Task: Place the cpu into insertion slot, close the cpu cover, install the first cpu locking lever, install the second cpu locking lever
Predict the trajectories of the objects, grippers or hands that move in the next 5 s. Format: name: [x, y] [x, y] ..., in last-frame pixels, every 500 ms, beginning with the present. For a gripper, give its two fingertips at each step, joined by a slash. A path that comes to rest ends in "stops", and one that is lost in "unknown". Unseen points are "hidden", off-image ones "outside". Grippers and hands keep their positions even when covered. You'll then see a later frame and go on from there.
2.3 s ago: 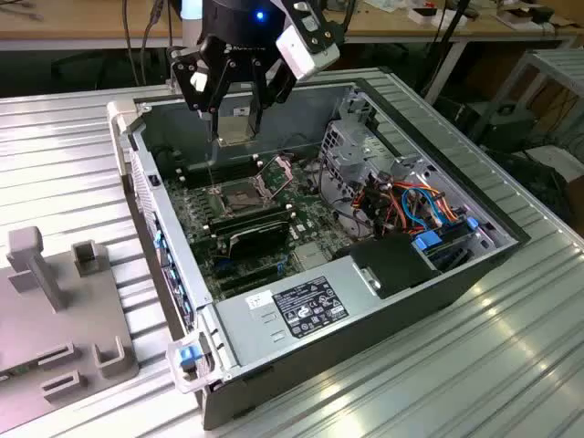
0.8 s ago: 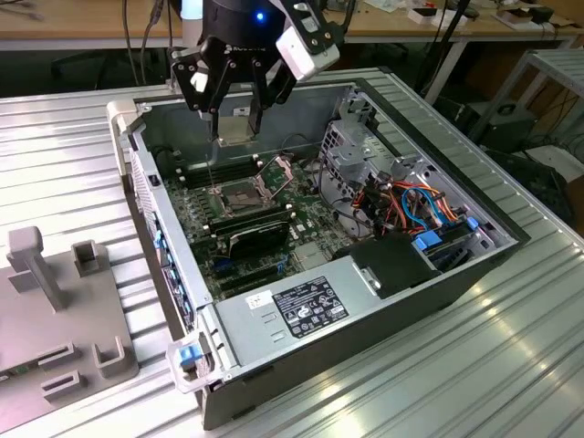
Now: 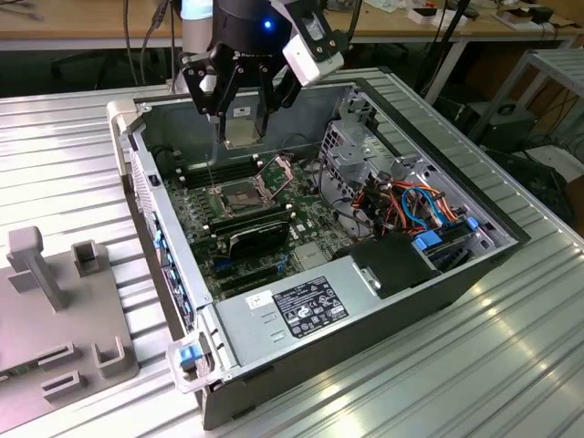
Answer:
square silver CPU: [241, 133] [243, 136] [242, 134] [240, 133] [238, 133] [238, 134] [237, 136] [237, 138] [238, 141] stops
gripper: [257, 133]/[223, 137] [259, 136]/[225, 138] [258, 134]/[224, 137] [255, 132]/[222, 134] [254, 133]/[221, 134] [254, 134]/[221, 134] [255, 137]/[221, 135] [255, 142]/[221, 138] [255, 141]/[222, 136] [256, 145]/[223, 139] [255, 150]/[224, 142]

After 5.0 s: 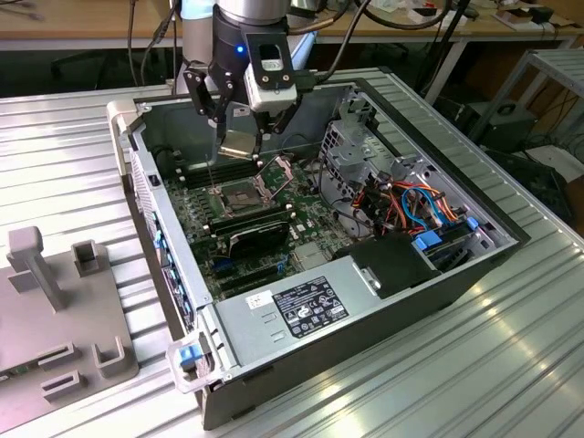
square silver CPU: [238, 145] [238, 149] [239, 148] [240, 150] [240, 153] [240, 157] [241, 158] [240, 161] [239, 164] stops
gripper: [255, 150]/[224, 142] [255, 154]/[225, 144] [256, 153]/[226, 143] [257, 155]/[229, 144] [256, 159]/[230, 147] [255, 164]/[230, 150] [256, 164]/[232, 149] [255, 168]/[233, 152] stops

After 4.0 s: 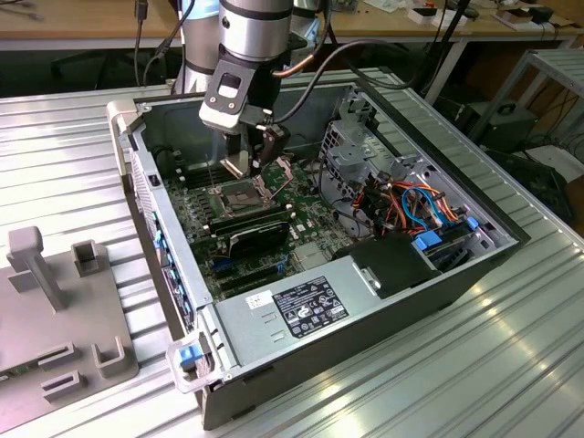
square silver CPU: [239, 164] [239, 165] [240, 166] [240, 167] [240, 166] [239, 164] [238, 162] [238, 166] [238, 171] [240, 178] [241, 182]
gripper: [253, 172]/[234, 155] [252, 173]/[235, 155] [254, 171]/[237, 154] [252, 175]/[239, 156] [251, 174]/[238, 155] [249, 171]/[237, 153] [248, 171]/[236, 153] [248, 177]/[238, 159] [246, 180]/[236, 162] [248, 186]/[238, 168] [249, 191]/[239, 173]

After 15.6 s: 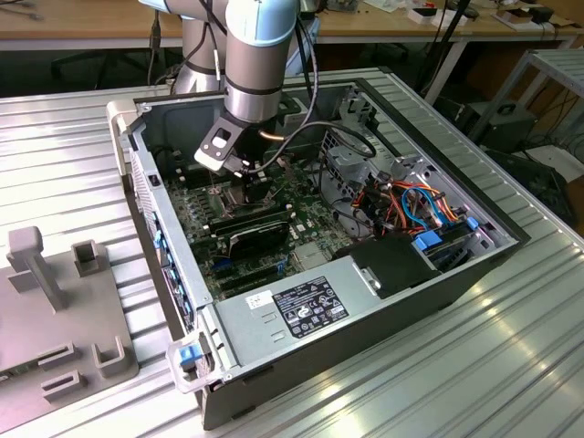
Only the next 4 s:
gripper: [248, 205]/[238, 187] [248, 206]/[237, 185] [249, 204]/[237, 184] [250, 199]/[238, 178] [247, 195]/[240, 182] [244, 190]/[243, 187] stops

